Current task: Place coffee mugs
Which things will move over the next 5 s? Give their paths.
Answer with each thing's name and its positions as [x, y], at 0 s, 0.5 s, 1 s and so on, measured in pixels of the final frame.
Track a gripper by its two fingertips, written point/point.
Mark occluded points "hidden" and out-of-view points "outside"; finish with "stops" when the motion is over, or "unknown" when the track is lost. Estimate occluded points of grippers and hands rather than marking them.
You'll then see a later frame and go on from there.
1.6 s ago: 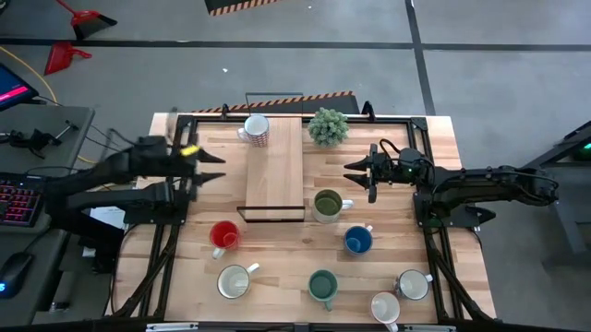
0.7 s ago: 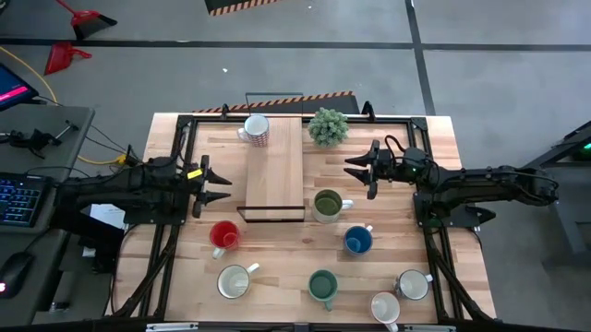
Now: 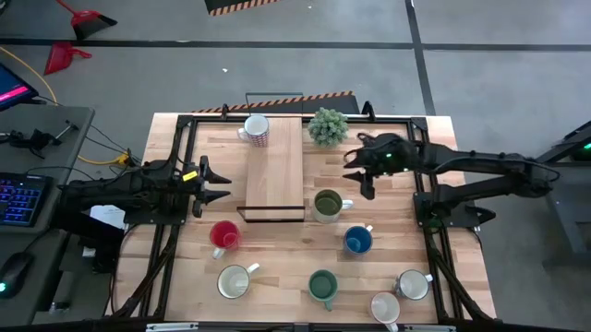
white mug with olive interior: [329, 207] [329, 207] [329, 207] [329, 206] [333, 205] [326, 178] [308, 145] [293, 138] [290, 148] [288, 145] [290, 136]
robot's right gripper: [342, 176]/[343, 169] [333, 186]/[333, 179] [329, 198]/[328, 192] [325, 199]/[325, 192] [326, 194]/[326, 194] [323, 163]/[323, 163] [305, 129]/[305, 129] [289, 127]/[289, 126] [288, 136]/[288, 136] [288, 132]/[288, 132] [290, 123]/[290, 123]

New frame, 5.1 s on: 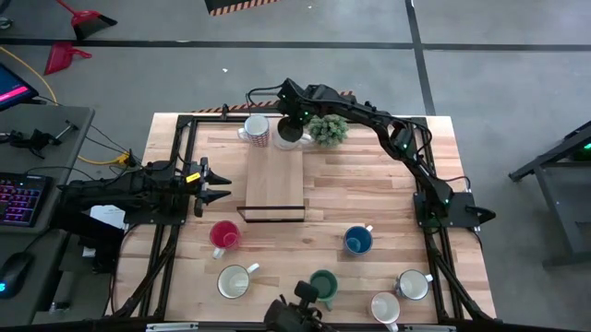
robot's right gripper: [291, 122]/[291, 122] [290, 123]/[290, 123] [289, 121]/[290, 119] [289, 122]/[291, 118] [287, 116]/[289, 112] [263, 132]/[264, 127] [252, 143]/[253, 139] [253, 145]/[253, 140] [254, 140]/[255, 135] [256, 135]/[257, 130] [260, 137]/[261, 132]

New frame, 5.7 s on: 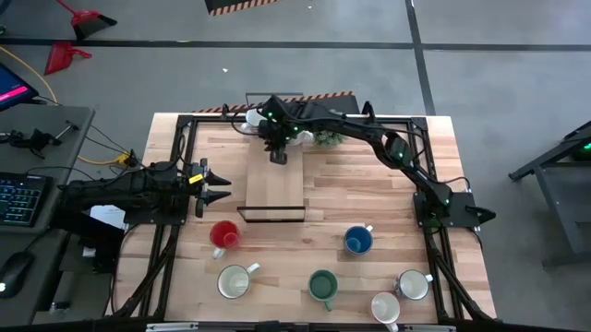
robot's right gripper: [265, 150]/[265, 146] [294, 150]/[295, 146] [302, 141]/[303, 137] [296, 137]/[296, 133] [297, 140]/[297, 136] [294, 135]/[295, 130] [296, 141]/[296, 136] [321, 151]/[321, 146] [354, 180]/[354, 175] [358, 216]/[357, 211] [358, 230]/[357, 225]

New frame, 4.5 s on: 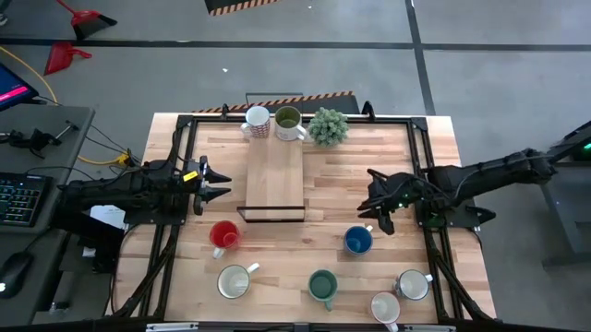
blue mug: [357, 241] [357, 241] [357, 241] [353, 240] [347, 210] [331, 162] [309, 141] [297, 144] [294, 145] stops
robot's right gripper: [358, 216]/[357, 211] [358, 230]/[357, 225] [355, 233]/[354, 228] [347, 230]/[347, 229] [347, 200]/[347, 200] [332, 140]/[332, 140] [303, 131]/[303, 131] [294, 134]/[294, 134] [289, 135]/[289, 135] stops

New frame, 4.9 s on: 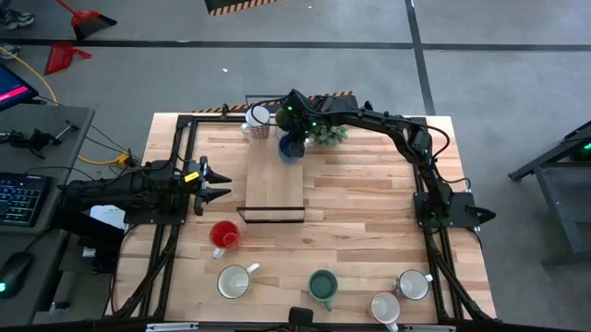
robot's left gripper: [232, 182]/[231, 190] [232, 182]/[231, 191] [232, 182]/[231, 191] [232, 182]/[231, 191] [232, 182]/[231, 191] [232, 182]/[231, 191] [232, 182]/[231, 191] [232, 181]/[231, 189] [232, 180]/[231, 189] [219, 185]/[217, 195] [222, 189]/[221, 198]
robot's right gripper: [288, 139]/[288, 137] [289, 139]/[290, 136] [290, 137]/[290, 134] [290, 134]/[290, 130] [293, 130]/[294, 126] [331, 164]/[331, 160] [355, 190]/[354, 185] [376, 205]/[375, 201] [371, 222]/[369, 218] [367, 215]/[365, 211] [364, 207]/[363, 203]

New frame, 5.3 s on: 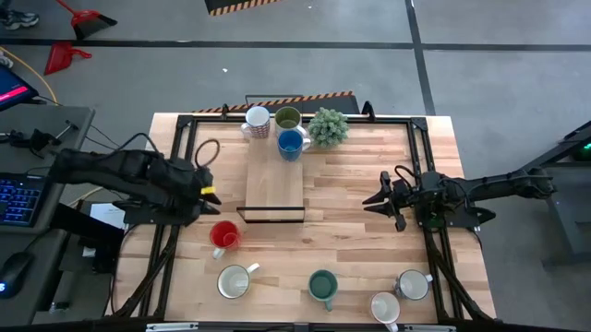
red mug: [225, 237] [225, 237] [225, 237] [225, 237] [225, 237] [226, 237] [228, 238] [223, 232] [217, 215] [214, 193] [240, 161]
robot's left gripper: [221, 204]/[220, 212] [221, 217]/[222, 225] [219, 218]/[222, 226] [220, 218]/[224, 226] [221, 217]/[226, 225] [223, 221]/[228, 228] [224, 225]/[225, 225] [218, 223]/[218, 224] [204, 202]/[204, 202] [208, 178]/[208, 178] [235, 147]/[235, 147]

